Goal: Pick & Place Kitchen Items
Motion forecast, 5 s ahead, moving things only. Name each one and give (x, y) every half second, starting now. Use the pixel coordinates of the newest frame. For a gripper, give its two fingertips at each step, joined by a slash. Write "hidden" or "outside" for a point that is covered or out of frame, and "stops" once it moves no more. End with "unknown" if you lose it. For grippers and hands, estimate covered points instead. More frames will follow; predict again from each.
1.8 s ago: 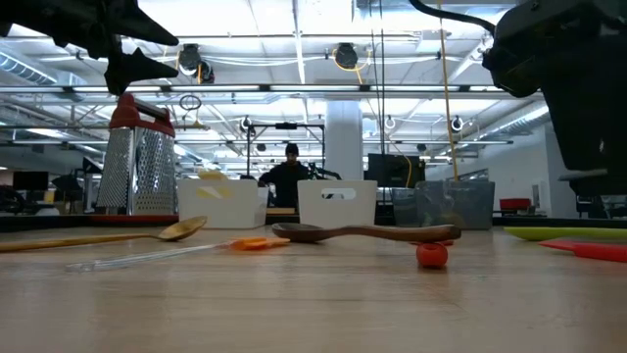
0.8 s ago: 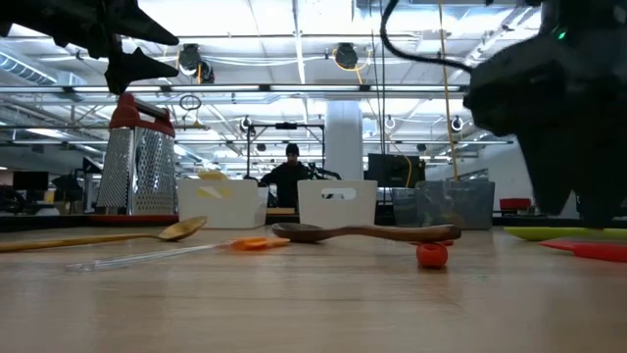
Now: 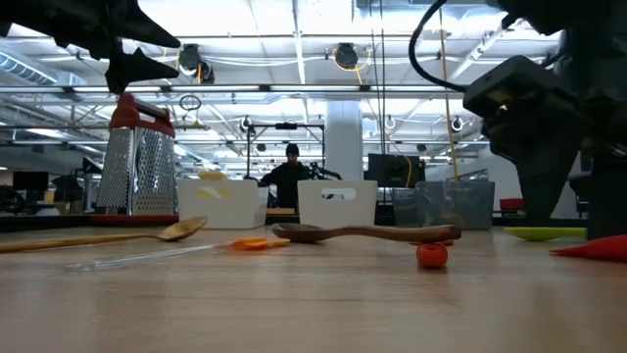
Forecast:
red spatula with clear handle: (603, 248) (603, 250) (602, 252) (602, 253) (602, 253) (601, 253) (601, 252) (600, 250) (600, 248) (601, 244) (597, 231)
robot's right gripper: (537, 251)/(588, 269) (510, 231)/(543, 245) (477, 168)/(501, 193) (528, 119)/(553, 138) (606, 155)/outside (602, 170)/outside (608, 299)/outside (573, 283)/(610, 278) (603, 294)/outside (625, 301)/outside (579, 240)/(579, 240)

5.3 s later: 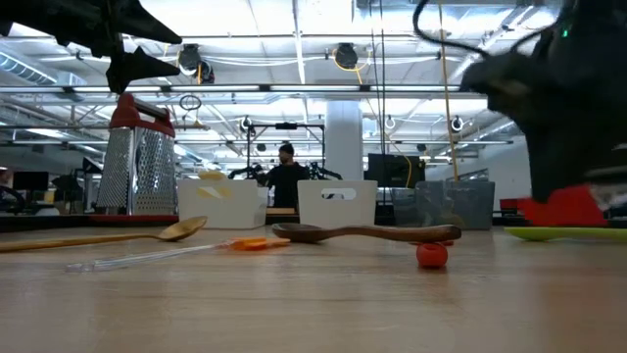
red spatula with clear handle: (583, 203) (509, 85) (396, 59) (414, 105) (432, 152) (433, 176) (432, 188) (437, 202) (441, 214) stops
robot's right gripper: (544, 201)/(544, 201) (434, 92)/(434, 92) (378, 49)/(378, 49) (412, 96)/(412, 96) (428, 146)/(428, 146) (431, 172)/(431, 172) (430, 175)/(433, 176) (422, 166)/(433, 171) (408, 135)/(408, 136) (369, 89)/(370, 89) (361, 49)/(361, 49)

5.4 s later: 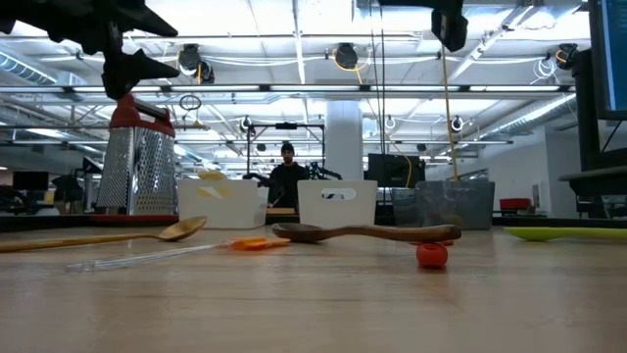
orange brush with clear handle: (186, 252) (186, 252) (186, 252) (186, 252) (186, 252) (186, 252) (186, 252) (186, 252) (186, 248) (185, 242) (184, 236)
robot's left gripper: (180, 74)/(178, 36) (175, 108)/(170, 67) (163, 131)/(163, 87) (181, 118)/(184, 87) (209, 152)/(222, 133) (238, 166)/(258, 144) (263, 160)/(285, 130) (259, 165)/(290, 122) (263, 164)/(298, 124) (256, 213)/(291, 183) (260, 224)/(295, 198)
robot's right gripper: (380, 3)/(380, 3) (422, 16)/(422, 16) outside outside (504, 6)/(504, 7) (501, 29)/(500, 30) (500, 37)/(499, 38) (493, 50)/(492, 50) stops

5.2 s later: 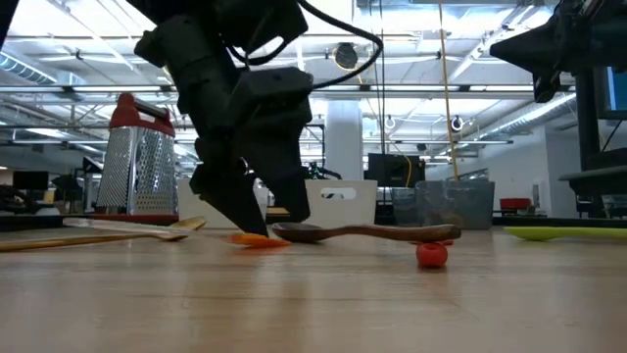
orange brush with clear handle: (184, 233) (179, 246) (179, 250) (181, 233) (146, 195) (211, 81) (316, 13) (395, 6) (422, 14) (415, 25) (415, 32)
robot's left gripper: (259, 244)/(298, 219) (248, 249)/(273, 239) (236, 251)/(253, 253) (239, 272)/(241, 273) (226, 230)/(226, 230) (259, 117)/(259, 117) outside (404, 14)/(404, 14) (435, 19)/(435, 19) (426, 22)/(426, 22) (424, 25)/(424, 25)
robot's right gripper: (492, 50)/(492, 51) (492, 50)/(492, 51) (492, 50)/(492, 51) (492, 50)/(492, 51) (492, 50)/(492, 51) (492, 48)/(492, 48) (492, 34)/(492, 35) (483, 51)/(483, 52) (473, 35)/(473, 35) (466, 30)/(465, 43) (446, 25)/(446, 62)

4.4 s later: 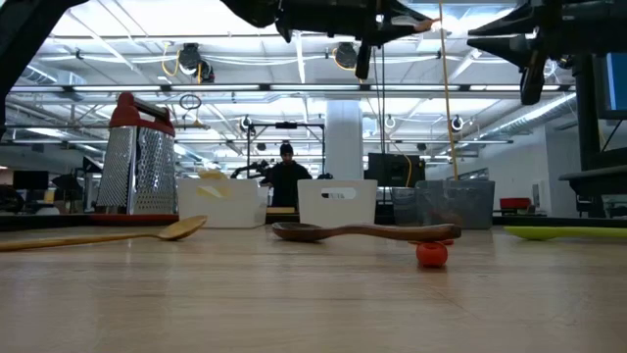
orange brush with clear handle: (416, 24) (414, 31) (419, 36) (418, 38) (417, 45) (415, 67) (414, 76) (417, 95) (432, 127) (433, 141) (433, 160)
robot's left gripper: (427, 19)/(427, 19) (425, 23)/(425, 23) (426, 31)/(426, 31) (427, 31)/(427, 31) (426, 32)/(426, 32) (426, 34)/(426, 34) (418, 46)/(426, 27) (393, 85)/(403, 53) (366, 118)/(378, 93) (352, 118)/(358, 96) (312, 90)/(316, 68)
robot's right gripper: (468, 35)/(467, 42) (450, 22)/(449, 58) (441, 17)/(439, 59) (420, 25)/(420, 67) (412, 44)/(413, 69) (412, 54)/(412, 57) (413, 59)/(413, 62) (418, 89)/(419, 91) (432, 132)/(433, 134) (437, 145)/(438, 147) (433, 152)/(435, 153)

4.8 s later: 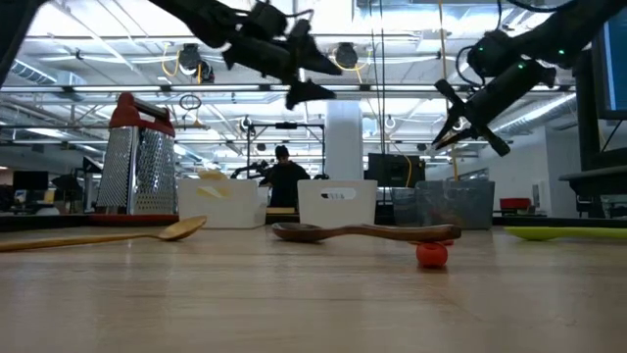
orange brush with clear handle: (433, 151) (434, 174) (436, 194) (442, 210) stops
robot's left gripper: (335, 95)/(339, 73) (295, 95)/(300, 73) (294, 96)/(298, 75) (289, 103)/(294, 83) (286, 97)/(289, 75) (290, 65)/(291, 39) (307, 41)/(308, 8) (248, 49)/(245, 16) (191, 53)/(181, 17) (181, 81)/(174, 49) (182, 80)/(175, 47)
robot's right gripper: (433, 144)/(435, 146) (430, 167)/(431, 169) (428, 170)/(434, 175) (426, 154)/(434, 161) (436, 111)/(436, 112) (480, 117)/(480, 117) (507, 125)/(507, 125) (514, 125)/(514, 125) (519, 127)/(519, 128) (551, 150)/(549, 155) (555, 154)/(545, 167)

